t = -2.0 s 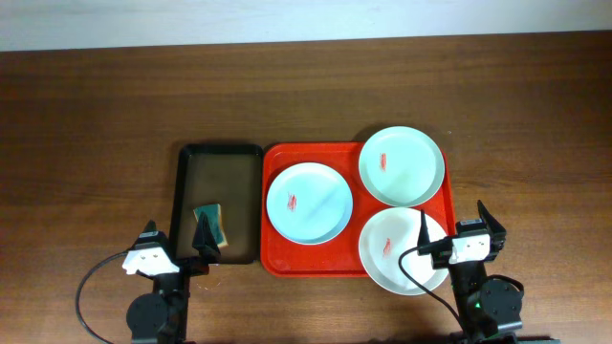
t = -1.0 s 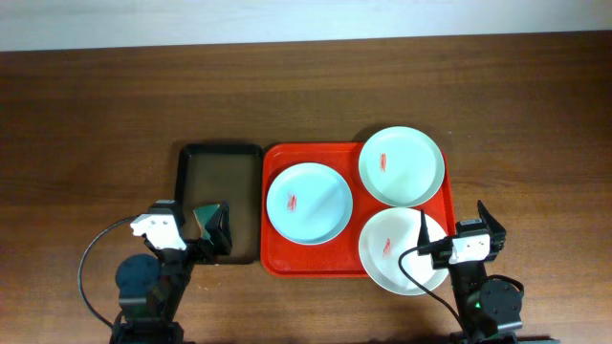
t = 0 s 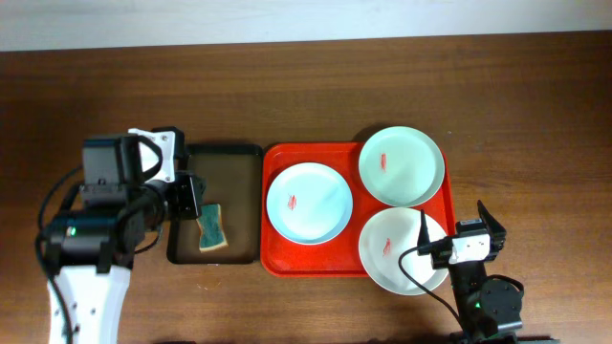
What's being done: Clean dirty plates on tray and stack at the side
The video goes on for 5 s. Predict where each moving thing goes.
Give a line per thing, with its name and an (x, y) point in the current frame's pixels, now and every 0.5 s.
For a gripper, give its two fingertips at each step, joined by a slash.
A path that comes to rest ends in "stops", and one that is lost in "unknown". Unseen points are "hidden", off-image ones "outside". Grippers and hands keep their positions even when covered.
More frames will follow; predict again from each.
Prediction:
green and yellow sponge: (210, 227) (210, 227) (210, 227) (210, 227) (210, 227) (210, 227) (210, 227) (210, 227) (210, 227) (210, 227) (217, 205)
robot's left gripper: (194, 183)/(203, 182) (200, 194)/(200, 194) (193, 208)/(193, 208) (179, 191)/(197, 186) (197, 232)/(212, 228) (204, 228)/(220, 223) (206, 234)/(223, 230) (202, 229)/(221, 224) (207, 233)/(227, 229) (208, 232)/(219, 229) (216, 232)/(216, 232)

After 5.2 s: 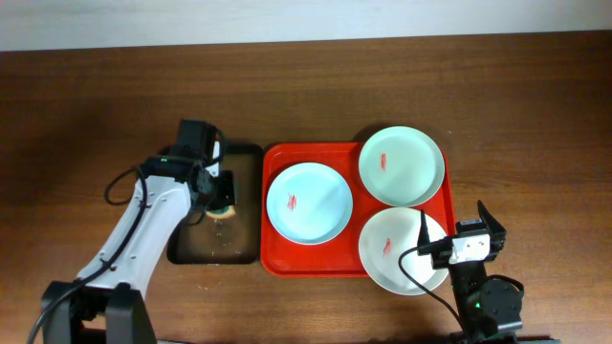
robot's left gripper: (221, 200)/(221, 200) (222, 197)/(222, 197) (220, 201)/(220, 201) (218, 204)/(218, 204) (213, 187)/(213, 187) (212, 204)/(212, 204) (213, 203)/(213, 203) (213, 203)/(213, 203) (213, 201)/(213, 201) (214, 202)/(214, 202) (219, 197)/(219, 197)
robot's right gripper: (425, 211)/(477, 203) (425, 211)/(477, 203) (425, 211)/(477, 203) (425, 211)/(477, 203) (425, 211)/(477, 203) (419, 213)/(471, 202) (413, 215)/(463, 203) (413, 215)/(462, 203) (410, 215)/(458, 204) (400, 185)/(446, 185) (342, 191)/(361, 192)

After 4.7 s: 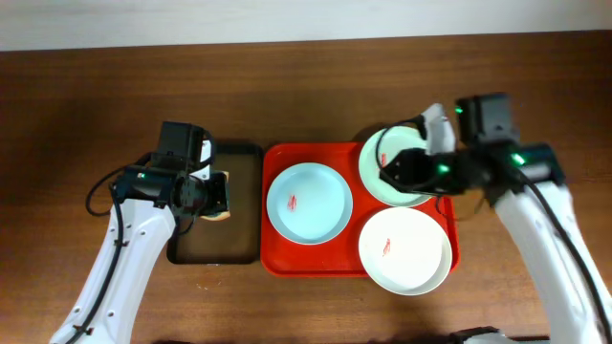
green and yellow sponge: (215, 196) (220, 193) (225, 165) (256, 175) (288, 185) (291, 191) (295, 180) (292, 186) (290, 193) (287, 195) (285, 194)
robot's left gripper: (214, 199)/(214, 199) (221, 195)/(221, 195) (227, 168)/(227, 168) (271, 180)/(271, 180) (292, 187)/(292, 187) (294, 193)/(294, 193) (296, 180)/(296, 180) (290, 198)/(290, 198) (289, 183)/(289, 183) (311, 206)/(311, 206) (292, 201)/(292, 201)
robot's right gripper: (380, 175)/(396, 177) (341, 196)/(357, 196) (352, 203)/(352, 203) (349, 207)/(349, 207) stops

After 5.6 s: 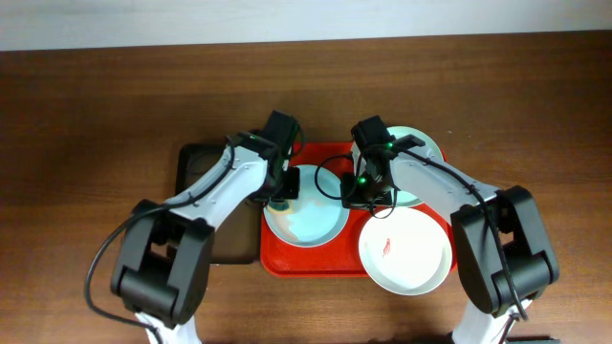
green and yellow sponge: (282, 193) (253, 201) (226, 212) stops
light blue plate: (306, 205) (307, 206) (307, 206) (307, 206) (318, 196) (256, 167) (216, 134) (202, 111) (206, 108) (208, 112) (238, 138)
robot's left gripper: (283, 197)/(283, 197) (295, 194)/(295, 194) (227, 216)/(227, 216) (130, 180)/(180, 157) (113, 201)/(167, 175) stops
robot's right gripper: (347, 206)/(347, 206) (345, 206)/(349, 206) (344, 206)/(349, 206) (342, 208)/(354, 209) (359, 198)/(359, 198) (303, 159)/(304, 159) (267, 128)/(267, 128) (225, 94)/(225, 94) (229, 88)/(230, 88) (229, 93)/(229, 93) (277, 125)/(277, 125)

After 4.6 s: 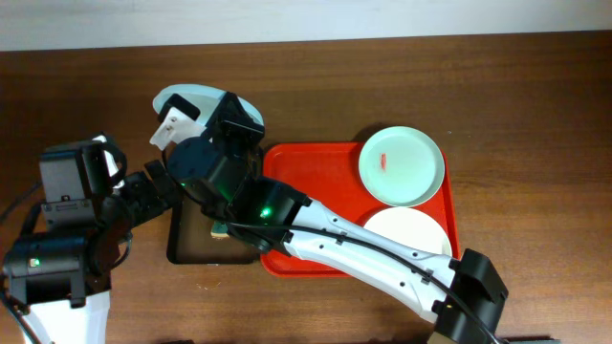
light blue plate: (208, 113) (245, 144) (318, 157) (399, 167) (481, 176) (496, 178) stops
white plate: (404, 250) (404, 250) (404, 250) (404, 250) (404, 250) (404, 250) (404, 250) (404, 250) (404, 250) (403, 250) (356, 234)
robot's right gripper: (230, 94)/(230, 94) (285, 131)/(285, 131) (407, 131)/(407, 131) (550, 194)/(550, 194) (529, 210)/(529, 211) (521, 201)/(527, 210) (466, 225)/(483, 240) (450, 250)/(464, 261) (440, 255)/(453, 261) (441, 260)/(450, 265) (401, 250)/(401, 250)

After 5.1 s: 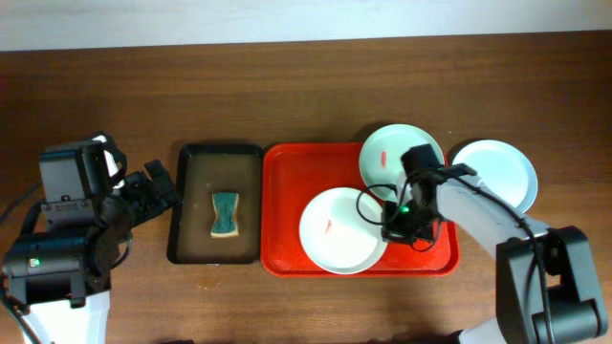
white plate: (344, 230) (338, 227) (335, 226) (331, 224) (326, 222) (326, 222) (324, 222) (319, 223) stops
robot's left gripper: (113, 201)/(166, 175) (113, 201)/(166, 175) (113, 201)/(166, 175) (113, 201)/(166, 175) (113, 201)/(166, 175) (113, 201)/(166, 176) (125, 229)/(177, 204) (207, 221)/(228, 218) (220, 212)/(232, 211) (220, 203)/(220, 203) (224, 218)/(224, 218)
robot's right gripper: (385, 240)/(385, 240) (373, 220)/(398, 222) (365, 233)/(393, 234) (365, 225)/(371, 226) (346, 223)/(388, 224) (346, 223)/(388, 224) (358, 229)/(366, 229) (352, 229)/(366, 229) (352, 228)/(365, 229) (352, 229)/(365, 229) (357, 228)/(357, 228)

